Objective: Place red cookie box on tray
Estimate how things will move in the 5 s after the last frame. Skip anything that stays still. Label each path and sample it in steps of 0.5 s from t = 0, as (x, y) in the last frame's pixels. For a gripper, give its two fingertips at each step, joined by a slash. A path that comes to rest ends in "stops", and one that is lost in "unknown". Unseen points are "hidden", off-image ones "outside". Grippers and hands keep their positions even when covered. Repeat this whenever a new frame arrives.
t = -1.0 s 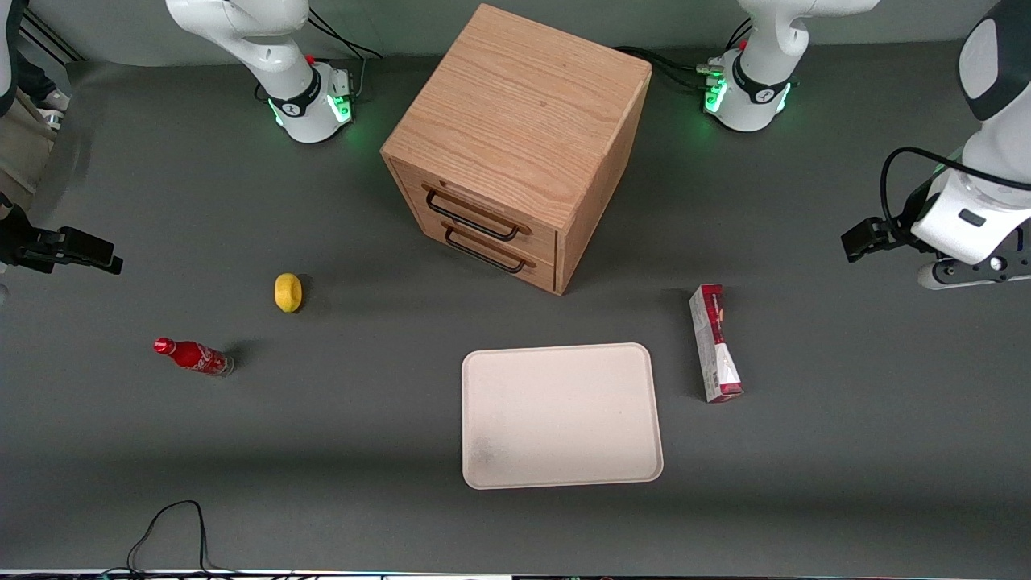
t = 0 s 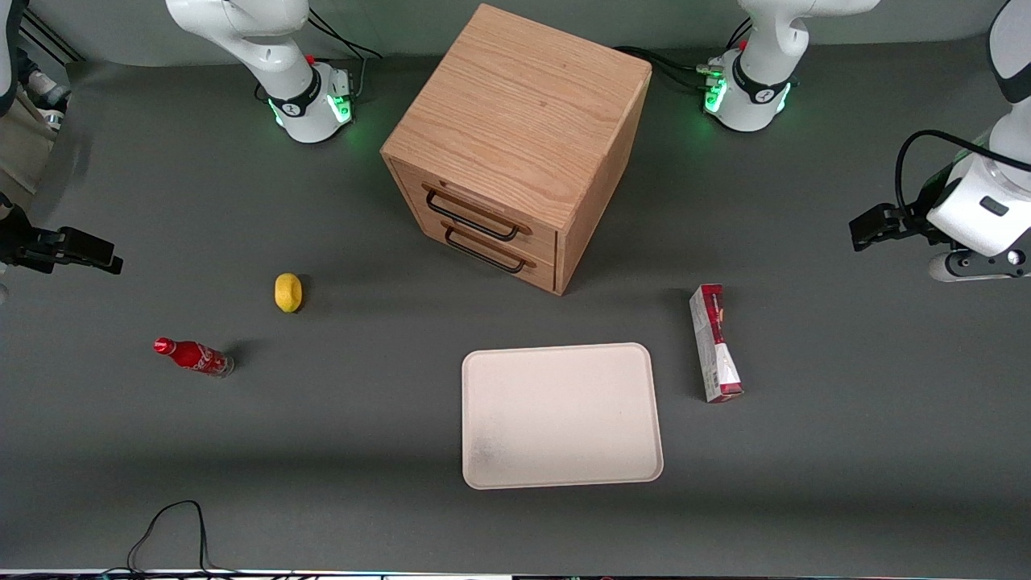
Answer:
red cookie box: (715, 343) (715, 343) (715, 343) (715, 343) (715, 343) (715, 343) (715, 343) (715, 343) (715, 343) (715, 343) (749, 321)
gripper: (856, 246)/(924, 240) (858, 242)/(927, 237) (856, 250)/(924, 245) (824, 252)/(894, 250) (706, 275)/(771, 268) (728, 290)/(791, 281) (730, 338)/(781, 329) (696, 350)/(739, 342) (694, 349)/(734, 342) (708, 347)/(717, 346) (725, 342)/(727, 342)

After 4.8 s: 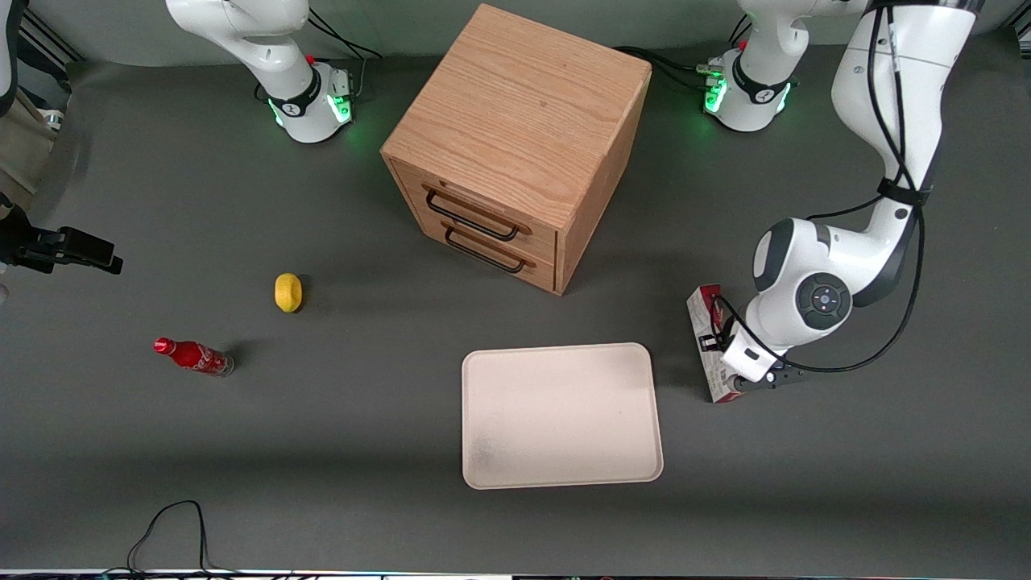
red cookie box: (715, 343) (816, 276) (831, 255) (745, 289) (681, 342) (641, 395) (639, 400) stops
gripper: (714, 346)/(716, 346) (788, 310)/(791, 310) (879, 231)/(883, 230) (774, 277)/(777, 277) (651, 367)/(654, 367) (637, 400)/(639, 400) (631, 406)/(634, 405) (622, 409)/(641, 405) (625, 408)/(673, 399) (721, 336)/(780, 325) (832, 257)/(897, 243)

